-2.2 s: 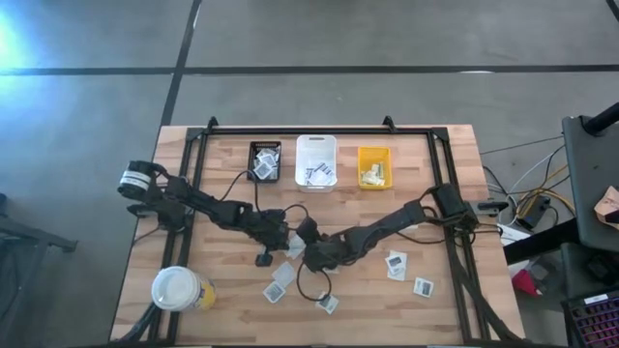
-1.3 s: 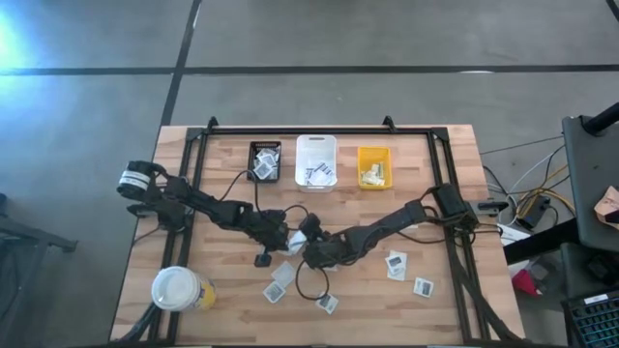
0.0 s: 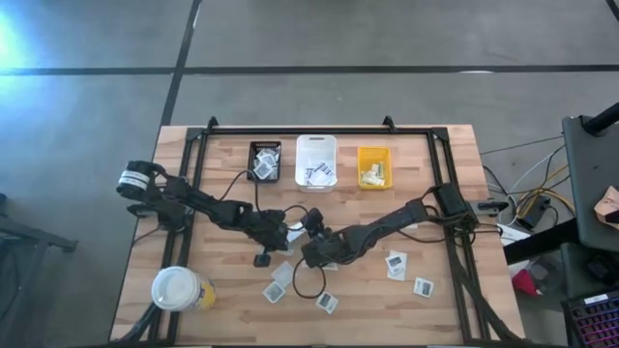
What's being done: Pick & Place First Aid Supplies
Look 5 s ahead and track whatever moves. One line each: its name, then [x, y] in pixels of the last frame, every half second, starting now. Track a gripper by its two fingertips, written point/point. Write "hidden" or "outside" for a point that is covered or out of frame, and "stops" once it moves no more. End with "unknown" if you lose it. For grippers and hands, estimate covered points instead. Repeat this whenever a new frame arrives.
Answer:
white gauze packet: [296, 232] [304, 234] [306, 229] [318, 202] [320, 178] stops
robot's left gripper: [286, 250]/[286, 250] [281, 242]/[281, 242] [279, 234]/[279, 234] [279, 234]/[279, 234] [279, 234]/[279, 234] [279, 234]/[279, 234] [279, 234]/[278, 235] [284, 233]/[284, 233] [292, 232]/[292, 232] stops
robot's right gripper: [308, 228]/[308, 228] [315, 230]/[315, 230] [316, 232]/[316, 232] [320, 197]/[320, 197] [319, 163]/[319, 163] [319, 163]/[320, 160] [339, 196]/[339, 192] [334, 230]/[334, 228] [319, 240]/[319, 239] [312, 241]/[312, 241] [302, 244]/[302, 244]

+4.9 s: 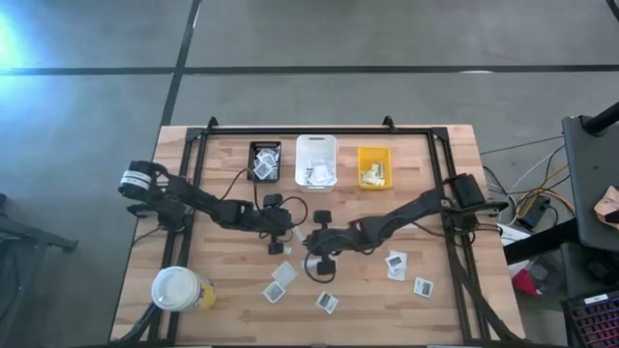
robot's right gripper: [304, 243]/[304, 243] [304, 243]/[304, 242] [310, 237]/[309, 235] [312, 237]/[310, 234] [312, 237]/[310, 234] [313, 228]/[311, 226] [311, 228]/[311, 228] [312, 242]/[310, 239] [313, 236]/[311, 234] stops

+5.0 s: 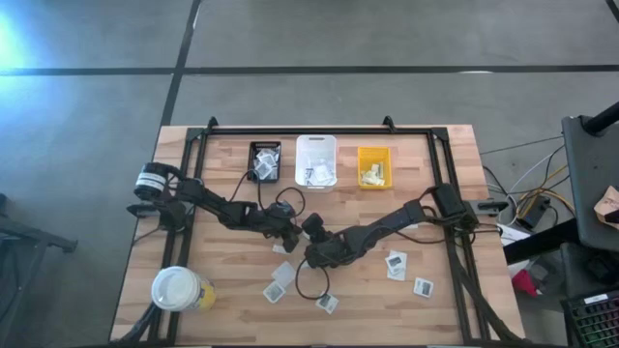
small wrapped bandage: [307, 234] [307, 234] [312, 232] [333, 220] [356, 200] [372, 177] [371, 174] [373, 174] hidden [372, 180] [372, 180]
robot's left gripper: [300, 232]/[300, 232] [302, 230]/[303, 232] [295, 225]/[297, 232] [288, 221]/[290, 229] [287, 221]/[289, 228] [287, 221]/[289, 228] [287, 221]/[289, 229] [287, 221]/[289, 229] [286, 228]/[287, 236] [284, 243]/[284, 251] [284, 265]/[282, 274]
robot's right gripper: [311, 236]/[311, 236] [311, 236]/[311, 236] [316, 235]/[316, 234] [335, 222]/[335, 222] [359, 204]/[359, 203] [373, 175]/[373, 175] [375, 169]/[375, 169] [371, 168]/[373, 166] [358, 179]/[362, 175] [349, 207]/[350, 205] [347, 239]/[347, 237]

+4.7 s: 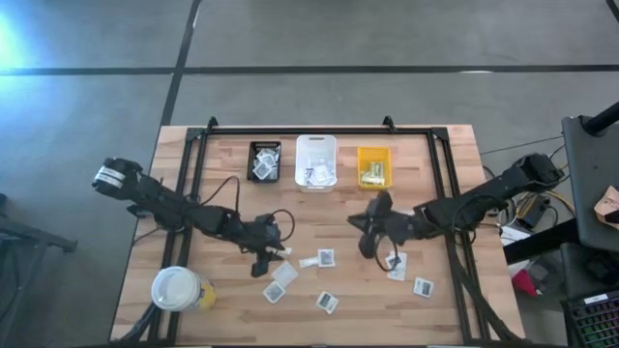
robot's left gripper: [284, 250]/[283, 258] [279, 275]/[277, 284] [265, 296]/[263, 305] [267, 291]/[265, 300] [269, 286]/[268, 296] stops
robot's right gripper: [348, 219]/[349, 217] [339, 252]/[339, 250] [312, 275]/[312, 273] [296, 298]/[296, 296] [289, 308]/[288, 306] [287, 309]/[286, 305] [287, 297]/[282, 292] [286, 294]/[282, 289] [286, 303]/[281, 298] [287, 298]/[281, 294] [288, 294]/[283, 291]

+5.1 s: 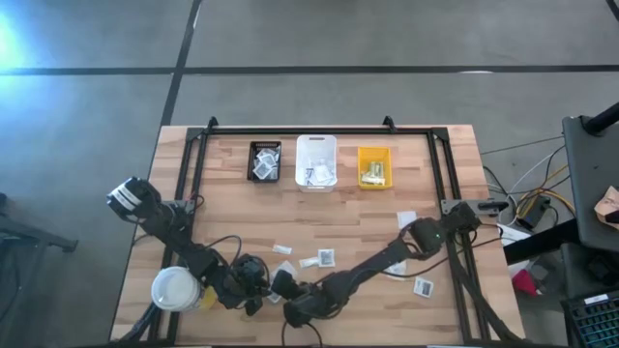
square wipe packet with gray print: [276, 291] [277, 291] [278, 291] [279, 291] [288, 276] [300, 248] [296, 243] [293, 238] [291, 235] [288, 234] [271, 201]
robot's left gripper: [269, 286]/[272, 293] [272, 287]/[274, 294] [273, 288]/[275, 296] [270, 277]/[271, 286] [269, 265]/[268, 276] [272, 246]/[272, 256] [281, 226]/[283, 235] [285, 229]/[285, 239] [285, 232]/[285, 234] [284, 233]/[284, 233] [272, 202]/[272, 202]
robot's right gripper: [288, 293]/[282, 290] [285, 292]/[282, 289] [283, 293]/[283, 293] [286, 292]/[286, 292] [296, 277]/[296, 277] [306, 249]/[306, 249] [301, 237]/[301, 236] [295, 232]/[295, 232] [292, 231]/[292, 231] [292, 231]/[292, 229] [313, 221]/[313, 212]

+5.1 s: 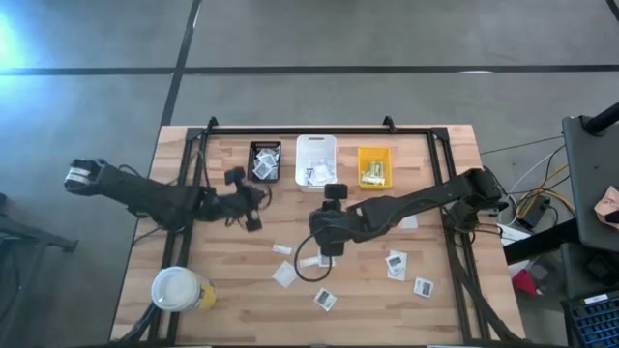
square wipe packet with gray print: [267, 193] [266, 172] [265, 160] stops
robot's left gripper: [268, 193]/[268, 193] [259, 166]/[259, 166] [266, 163]/[266, 163] [266, 161]/[267, 162] [261, 148]/[265, 151] [264, 140]/[269, 144] [268, 135]/[272, 140] [286, 172]/[288, 178] [287, 232]/[286, 240] [286, 251]/[284, 259] [295, 260]/[294, 263]
robot's right gripper: [318, 219]/[318, 211] [339, 217]/[339, 213] [353, 218]/[353, 217] [352, 232]/[352, 232] [352, 236]/[352, 236] [350, 236]/[350, 236] [354, 241]/[354, 241] [367, 245]/[367, 245] [355, 258]/[355, 258] [334, 271]/[334, 271] [325, 269]/[325, 269]

